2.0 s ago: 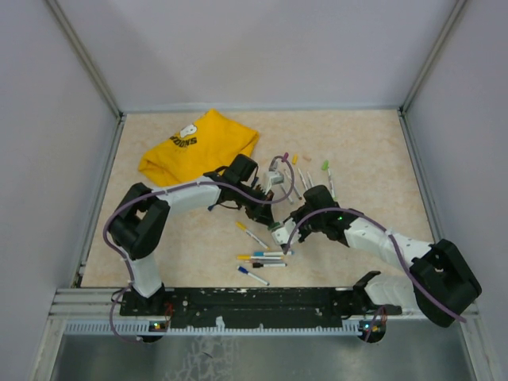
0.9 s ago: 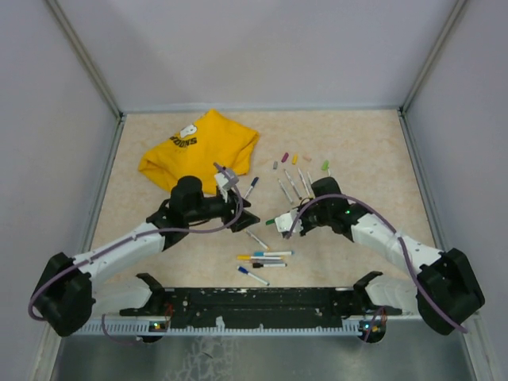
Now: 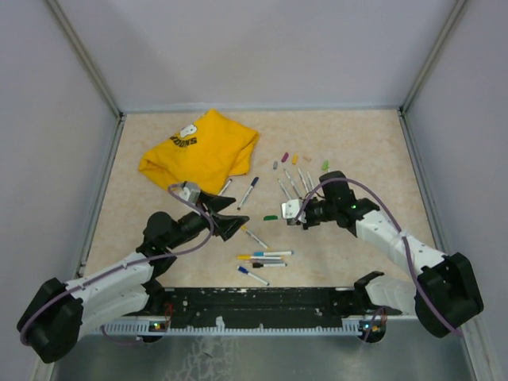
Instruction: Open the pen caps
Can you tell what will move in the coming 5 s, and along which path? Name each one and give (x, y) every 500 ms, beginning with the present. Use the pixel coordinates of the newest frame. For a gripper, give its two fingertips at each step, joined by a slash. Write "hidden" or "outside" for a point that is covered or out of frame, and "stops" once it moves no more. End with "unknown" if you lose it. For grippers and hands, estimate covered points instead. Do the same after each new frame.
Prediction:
white marker body with green tip: (290, 217) (289, 214) (288, 214) (288, 214) (287, 214) (287, 214) (286, 213) (283, 213) (280, 212) stops
dark green pen cap: (271, 217) (270, 214) (270, 211) (270, 210) (269, 210) (269, 209) (268, 207) (266, 206) (263, 203) stops
robot's right gripper: (290, 217)/(289, 214) (289, 215)/(289, 212) (288, 214)/(288, 212) (288, 214)/(288, 212) (288, 214)/(288, 211) (288, 215)/(288, 212) (286, 214)/(286, 211) (283, 215)/(283, 213) (280, 214)/(280, 212) stops

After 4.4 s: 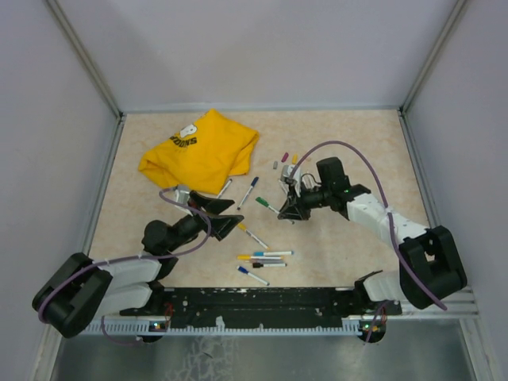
robot's left gripper: (233, 201)/(242, 214) (233, 199)/(240, 211) (234, 202)/(241, 211) (233, 201)/(240, 211) (234, 200)/(240, 211) (235, 194)/(242, 206) (234, 191)/(241, 205) (235, 191)/(242, 206) (236, 192)/(242, 206) (239, 193)/(246, 204) (245, 196)/(253, 202)

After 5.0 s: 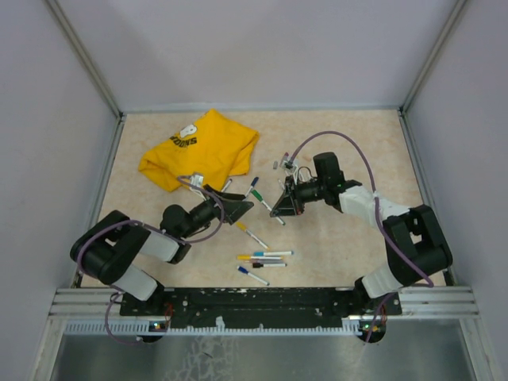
dark green pen cap: (256, 195) (257, 195) (257, 195) (258, 195) (258, 195) (259, 194) (259, 199) (260, 201) (259, 202) (259, 201) (241, 175)
robot's left gripper: (245, 196)/(253, 202) (250, 192)/(259, 199) (254, 190)/(260, 194) (258, 187)/(263, 189) (260, 190)/(264, 191) (264, 192)/(264, 192) (264, 196)/(264, 196) (264, 199)/(264, 199) (264, 199)/(264, 199) (264, 200)/(264, 200) (257, 189)/(257, 189)

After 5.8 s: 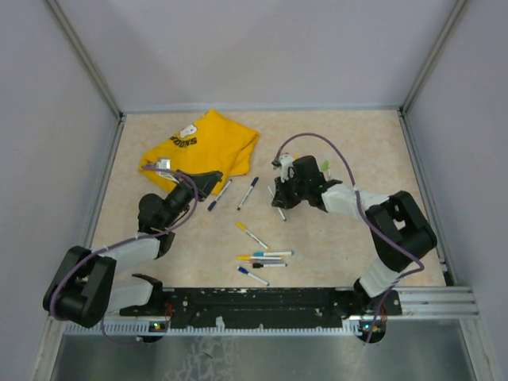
dark green pen cap: (220, 176) (216, 189) (220, 193) (222, 195) (222, 195) (222, 195) (225, 194) (238, 188) (255, 175) (262, 167) (266, 168)
robot's left gripper: (220, 172)/(220, 172) (216, 184)/(216, 184) (221, 190)/(221, 190) (223, 192)/(223, 192) (223, 192)/(223, 192) (223, 192)/(223, 192) (224, 191)/(224, 191) (239, 184)/(239, 184) (254, 173)/(254, 173) (264, 162)/(264, 162) (266, 167)/(267, 167)
robot's right gripper: (274, 203)/(275, 202) (281, 195)/(283, 194) (282, 194)/(283, 194) (277, 194)/(278, 193) (276, 194)/(280, 193) (275, 195)/(280, 192) (275, 189)/(282, 185) (278, 174)/(285, 170) (287, 181)/(303, 167) stops

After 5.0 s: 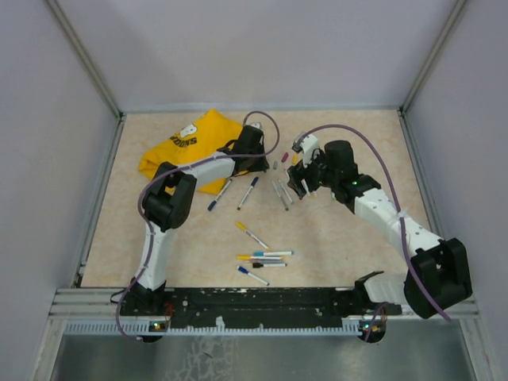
robot's left gripper: (266, 167)/(267, 167) (263, 167)/(269, 167) (256, 160)/(268, 160) (279, 158)/(301, 160) (283, 152)/(303, 153) (275, 147)/(294, 142) (272, 148)/(293, 140) (274, 147)/(296, 140) (254, 145)/(279, 149) (226, 173)/(250, 182) (225, 182)/(239, 187)

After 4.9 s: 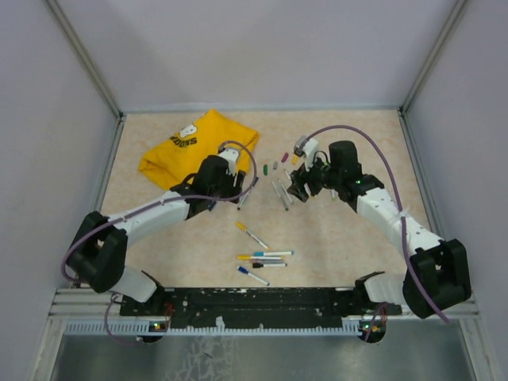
robot's left gripper: (222, 184)/(240, 190) (238, 185)/(247, 189) (243, 190)/(249, 193) (246, 195)/(249, 196) (245, 195)/(249, 197) (246, 195)/(246, 195) (246, 188)/(246, 188) (245, 192)/(245, 192) stops
robot's right gripper: (288, 189)/(300, 175) (288, 191)/(299, 177) (288, 191)/(299, 177) (288, 191)/(299, 177) (287, 192)/(298, 178) (286, 192)/(297, 179) (283, 193)/(293, 180) (279, 196)/(287, 183) (274, 202)/(281, 191) (269, 202)/(275, 190) (268, 203)/(274, 191)

